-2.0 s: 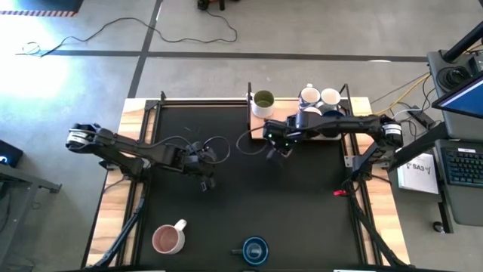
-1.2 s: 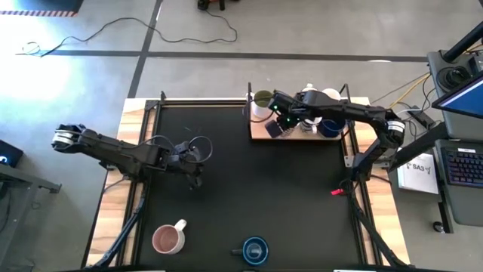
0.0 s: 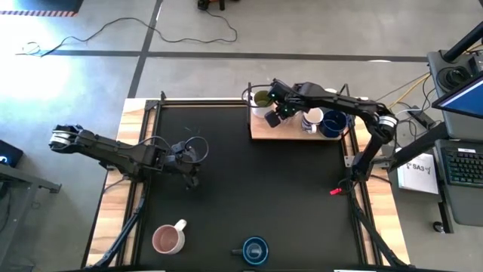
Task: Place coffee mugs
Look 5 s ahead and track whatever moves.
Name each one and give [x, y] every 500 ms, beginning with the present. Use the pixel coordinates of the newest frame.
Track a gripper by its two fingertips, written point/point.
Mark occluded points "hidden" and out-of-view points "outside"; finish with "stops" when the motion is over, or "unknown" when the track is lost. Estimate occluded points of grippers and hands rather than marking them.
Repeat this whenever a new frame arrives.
red and white patterned mug: [286, 113] [286, 113] [287, 113] [288, 113] [288, 113] [288, 113] [289, 111] [290, 107] [289, 103] stops

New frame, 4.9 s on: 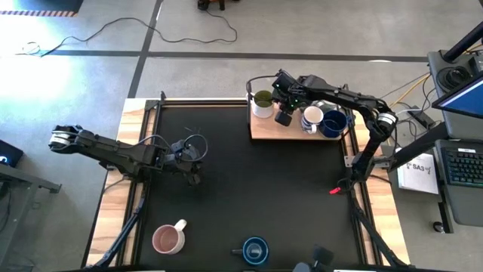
left gripper: [189, 187]/[199, 181] [189, 186]/[199, 181] [189, 186]/[199, 181] [189, 186]/[199, 181] [189, 186]/[199, 181] [189, 186]/[199, 181] [190, 186]/[200, 181] [192, 189]/[201, 183] [192, 198]/[203, 190] [186, 213]/[197, 206] [178, 229]/[190, 226]
right gripper: [288, 106]/[283, 104] [288, 106]/[283, 104] [288, 105]/[283, 104] [288, 105]/[283, 104] [288, 105]/[283, 104] [288, 105]/[283, 103] [289, 105]/[282, 102] [290, 110]/[281, 107] [289, 144]/[278, 141] [290, 183]/[278, 181] [293, 201]/[281, 199]

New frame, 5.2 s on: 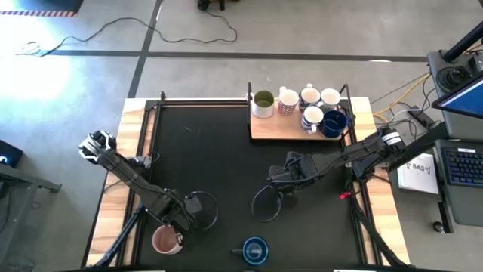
white mug with pink interior: [169, 239] [169, 239] [168, 238] [169, 235] [177, 218] [201, 189] [237, 172] [252, 160] [254, 162] stops
left gripper: [175, 235]/[186, 234] [176, 239]/[186, 240] [177, 242]/[184, 243] [179, 237]/[184, 239] [186, 220]/[192, 222] [209, 192]/[214, 193] [244, 175]/[249, 176] [259, 163]/[264, 164] [259, 164]/[267, 165] [249, 169]/[259, 168] [227, 182]/[238, 180]
right gripper: [294, 203]/[282, 202] [294, 204]/[282, 202] [294, 204]/[282, 202] [294, 204]/[283, 202] [296, 203]/[285, 202] [303, 200]/[291, 198] [312, 190]/[301, 188] [318, 185]/[306, 183] [315, 184]/[304, 182] [309, 183]/[297, 181] [290, 179]/[280, 177]

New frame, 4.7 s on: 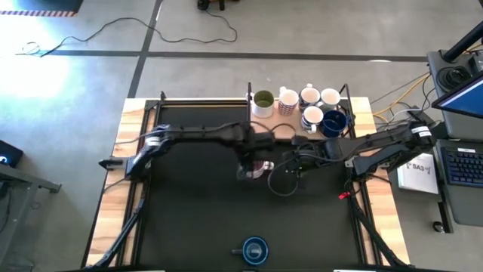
white mug with pink interior: [254, 164] [254, 164] [254, 164] [254, 164] [255, 164] [262, 163] [269, 162] [274, 148] [280, 132] [287, 125] [289, 124]
left gripper: [243, 172]/[254, 170] [217, 189]/[228, 187] [211, 192]/[222, 189] [205, 195]/[216, 191] [201, 198]/[211, 193] stops
right gripper: [305, 182]/[294, 181] [281, 177]/[270, 175] [276, 174]/[267, 172] [271, 171]/[264, 169] [268, 169]/[262, 167] [273, 167]/[268, 165] [279, 166]/[274, 164] [283, 151]/[278, 149] [287, 135]/[283, 133] [293, 129]/[289, 126] [295, 128]/[290, 125]

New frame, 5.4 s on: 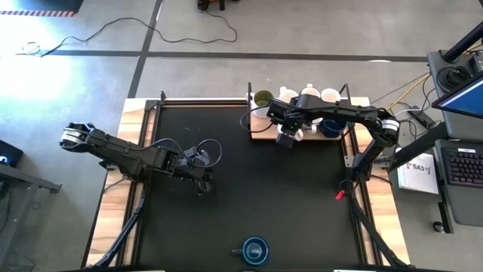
dark teal blue mug: [254, 251] [254, 251] [254, 251] [254, 251] [254, 251] [254, 252] [254, 253] [254, 251] [253, 248] [248, 221] [251, 183]
left gripper: [199, 196]/[210, 190] [200, 196]/[211, 190] [202, 199]/[212, 194] [194, 212]/[205, 207] [186, 218]/[199, 218] [186, 219]/[199, 218] [186, 219]/[199, 219] [186, 220]/[199, 219] [186, 220]/[199, 219] [184, 216]/[197, 216] [181, 212]/[194, 211]
right gripper: [297, 129]/[288, 124] [293, 131]/[283, 125] [282, 177]/[271, 174] [270, 225]/[259, 221] [272, 247]/[262, 243] [271, 246]/[263, 243] [269, 245]/[263, 243] [268, 242]/[263, 241] [267, 238]/[262, 237] [262, 213]/[257, 211] [264, 177]/[259, 175]

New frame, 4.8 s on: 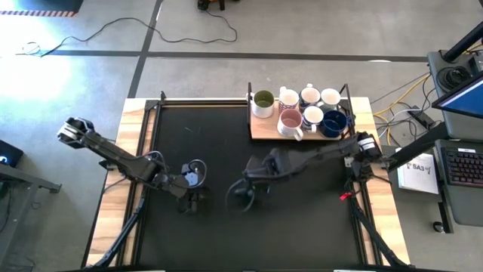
dark teal blue mug: [244, 196] [262, 165] [266, 156] [267, 155] [270, 146] [270, 140] [267, 133] [265, 128] stops
left gripper: [182, 213]/[195, 212] [180, 209]/[192, 208] [177, 206]/[189, 204] [172, 207]/[185, 205] [164, 208]/[176, 206] [157, 208]/[169, 205] [156, 208]/[169, 205] [158, 207]/[170, 204] stops
right gripper: [258, 189]/[254, 187] [272, 159]/[268, 156] [276, 150]/[272, 148] [277, 149]/[272, 147] [278, 140]/[274, 138] [278, 135]/[274, 132] [276, 128]/[271, 126] [274, 123]/[269, 121] stops

